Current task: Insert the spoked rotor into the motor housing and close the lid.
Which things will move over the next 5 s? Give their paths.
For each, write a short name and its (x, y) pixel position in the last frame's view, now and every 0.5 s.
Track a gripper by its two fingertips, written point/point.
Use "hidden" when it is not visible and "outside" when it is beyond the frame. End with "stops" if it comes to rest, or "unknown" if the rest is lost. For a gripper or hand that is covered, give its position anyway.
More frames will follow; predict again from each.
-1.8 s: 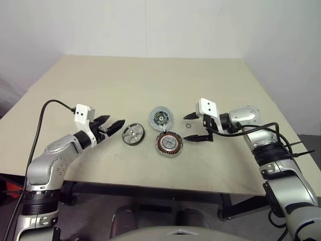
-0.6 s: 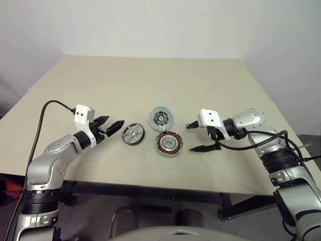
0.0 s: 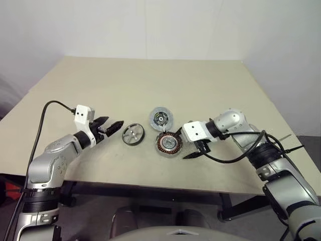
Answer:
motor housing with copper coils: (169, 144) (169, 144) (171, 138) (167, 128) (162, 124) stops
grey lid with circuit board: (161, 118) (161, 118) (178, 118) (183, 114) (178, 110) stops
left gripper: (109, 117)/(124, 121) (108, 117)/(123, 121) (105, 116)/(120, 120) (103, 115)/(119, 119) (100, 114)/(116, 118) (99, 113)/(115, 117) (101, 113)/(117, 117) (104, 114)/(119, 118) stops
right gripper: (175, 136)/(183, 158) (177, 139)/(182, 151) (176, 138)/(179, 146) (172, 130)/(173, 136) (166, 127)/(168, 133) (164, 123)/(166, 129) (177, 123)/(177, 128) (188, 122)/(186, 127) stops

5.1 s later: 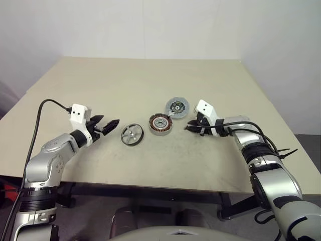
small metal washer: (186, 128) (186, 127) (186, 125) (171, 120) (157, 122) (158, 122) stops
right gripper: (187, 123)/(185, 129) (186, 123)/(184, 126) (185, 122)/(184, 124) (170, 118)/(169, 120) (156, 119)/(155, 122) (158, 120)/(157, 122) (159, 120)/(158, 123) (160, 121)/(159, 124) (157, 121)/(155, 124) (155, 116)/(154, 124) (160, 114)/(158, 122)

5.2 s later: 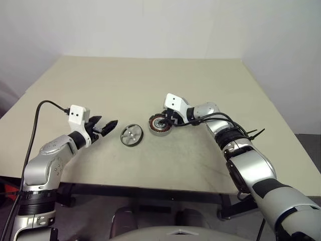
spoked rotor: (132, 136) (132, 136) (132, 136) (132, 136) (132, 135) (132, 135) (140, 136) (140, 136) (141, 135) (138, 135) (136, 135)
left gripper: (102, 116)/(118, 120) (98, 115)/(114, 119) (93, 114)/(110, 117) (95, 114)/(111, 118) (106, 123)/(120, 124) (116, 135)/(125, 132) (136, 132)/(142, 130) (136, 132)/(139, 128) (134, 130)/(136, 127) (135, 125)/(138, 121) (132, 125)/(136, 121)
right gripper: (161, 113)/(159, 122) (160, 114)/(158, 122) (158, 114)/(156, 123) (157, 107)/(154, 116) (160, 102)/(157, 111) (161, 101)/(159, 110) (161, 101)/(159, 110) (162, 101)/(159, 110) (165, 100)/(162, 109) (180, 101)/(177, 110) (191, 102)/(188, 110)

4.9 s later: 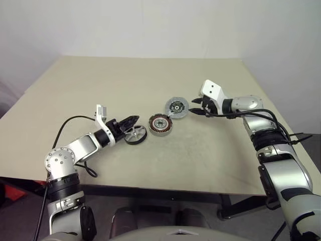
spoked rotor: (135, 135) (136, 134) (136, 134) (137, 134) (142, 133) (142, 133) (141, 133) (135, 126) (153, 115) (159, 117) (165, 121)
left gripper: (135, 121)/(139, 116) (128, 133)/(132, 128) (127, 134)/(131, 129) (125, 138)/(128, 134) (131, 131)/(133, 127) (134, 133)/(136, 130) (134, 135)/(135, 132) (127, 131)/(128, 128) (145, 119)/(146, 116) (150, 121)/(152, 118) (155, 124)/(157, 120)
right gripper: (191, 101)/(188, 110) (190, 102)/(187, 110) (188, 100)/(185, 109) (188, 100)/(185, 109) (188, 99)/(185, 108) (187, 97)/(184, 106) (186, 97)/(184, 106) (193, 99)/(190, 108) (191, 111)/(189, 120) stops

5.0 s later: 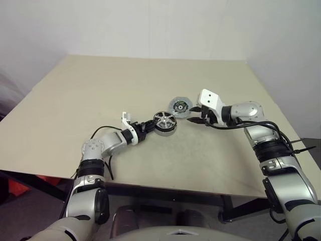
motor housing with copper coils: (165, 125) (166, 125) (165, 125) (165, 125) (164, 125) (164, 125) (161, 125) (161, 125) (159, 125) (154, 125) (150, 125)
grey lid with circuit board: (180, 107) (182, 108) (182, 109) (182, 109) (182, 109) (181, 109) (179, 108) (179, 108) (176, 108) (172, 111) hidden
spoked rotor: (165, 122) (166, 123) (165, 123) (165, 123) (164, 123) (164, 123) (161, 123) (161, 123) (159, 123) (155, 123) (152, 123)
left gripper: (155, 124)/(157, 120) (156, 123)/(160, 117) (149, 123)/(152, 117) (140, 123)/(143, 118) (134, 122)/(136, 118) (130, 118)/(132, 115) (129, 123)/(131, 120) (125, 123)/(127, 121) (125, 124)/(127, 122) (123, 124)/(125, 122) (120, 128)/(122, 125)
right gripper: (189, 110)/(187, 119) (189, 109)/(186, 118) (189, 110)/(187, 119) (174, 111)/(171, 118) (164, 120)/(162, 123) (169, 123)/(168, 128) (168, 122)/(170, 130) (164, 127)/(167, 136) (162, 127)/(164, 133) (159, 127)/(160, 133) (155, 127)/(153, 133)

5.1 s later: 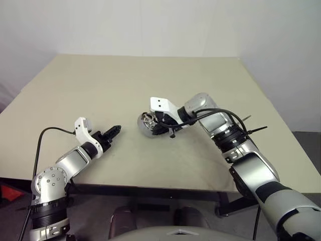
motor housing with copper coils: (149, 125) (141, 129) (133, 132) stops
grey lid with circuit board: hidden hidden hidden hidden (160, 129) (160, 129) (160, 129) (151, 123) (140, 123) (134, 129) (134, 129)
spoked rotor: (152, 123) (143, 126) (133, 130) (135, 130) (134, 132) (134, 132) (134, 132) (134, 132) (134, 132) hidden hidden
left gripper: (119, 129)/(121, 126) (110, 128)/(112, 125) (99, 127)/(101, 124) (99, 125)/(101, 122) (105, 123)/(106, 119) (116, 121)/(118, 118) (118, 122)/(119, 119) (109, 122)/(111, 119) (106, 122)/(108, 119) (105, 122)/(107, 119) (104, 122)/(106, 118)
right gripper: (154, 127)/(152, 133) (142, 131)/(141, 137) (130, 135)/(130, 140) (133, 130)/(129, 138) (144, 112)/(139, 120) (179, 106)/(178, 108) (173, 127)/(172, 129) (154, 121)/(153, 123) (138, 121)/(137, 123) (137, 125)/(136, 127) (135, 118)/(134, 120)

